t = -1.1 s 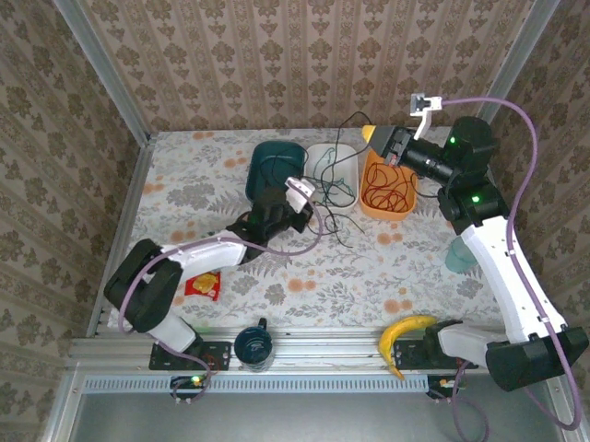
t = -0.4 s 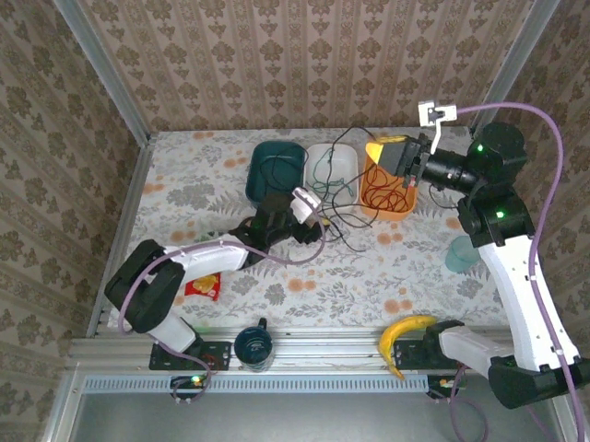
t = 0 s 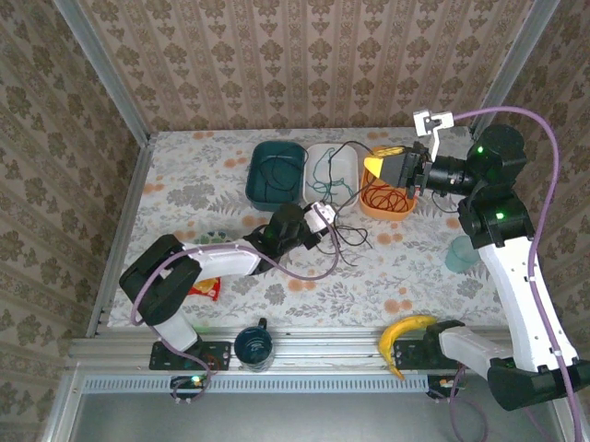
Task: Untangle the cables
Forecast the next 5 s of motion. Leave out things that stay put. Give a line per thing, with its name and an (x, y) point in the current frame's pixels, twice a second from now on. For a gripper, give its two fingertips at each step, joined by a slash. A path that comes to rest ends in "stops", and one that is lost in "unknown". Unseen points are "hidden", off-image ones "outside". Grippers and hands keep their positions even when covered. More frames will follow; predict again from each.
black cable: (348, 199) (348, 192) (359, 197) (369, 203) (363, 206) (358, 210) (344, 206) (330, 170) (299, 117) (279, 141) (281, 157)
short black cable: (341, 239) (320, 232) (272, 200) (231, 173) (257, 164) (280, 155) (279, 164) stops
robot's left gripper: (322, 210)/(330, 220) (302, 202)/(302, 202) (204, 159)/(204, 159) (204, 133)/(205, 132) (255, 131)/(255, 131) (260, 146)/(264, 147) (251, 163)/(266, 168) (202, 189)/(222, 181) (197, 224)/(215, 212) stops
robot's right gripper: (367, 160)/(367, 160) (387, 145)/(387, 145) (422, 154)/(422, 155) (407, 161)/(407, 161) (392, 164)/(392, 164) (385, 171)/(385, 171) (369, 173)/(370, 173) (356, 96)/(356, 96) (310, 51)/(310, 51) (293, 99)/(293, 99) (303, 131)/(303, 131)

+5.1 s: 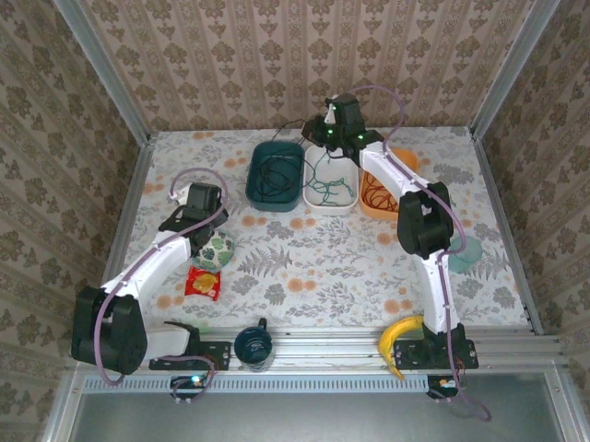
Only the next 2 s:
black cable: (281, 159) (277, 169) stops
robot's left gripper: (196, 220)/(214, 208) (196, 220)/(215, 209) (195, 218)/(214, 206) (160, 222)/(192, 206) (164, 218)/(196, 212)
robot's right gripper: (303, 131)/(303, 131) (282, 162)/(283, 162) (280, 161)/(296, 166) (350, 152)/(374, 157) (402, 208)/(436, 211)

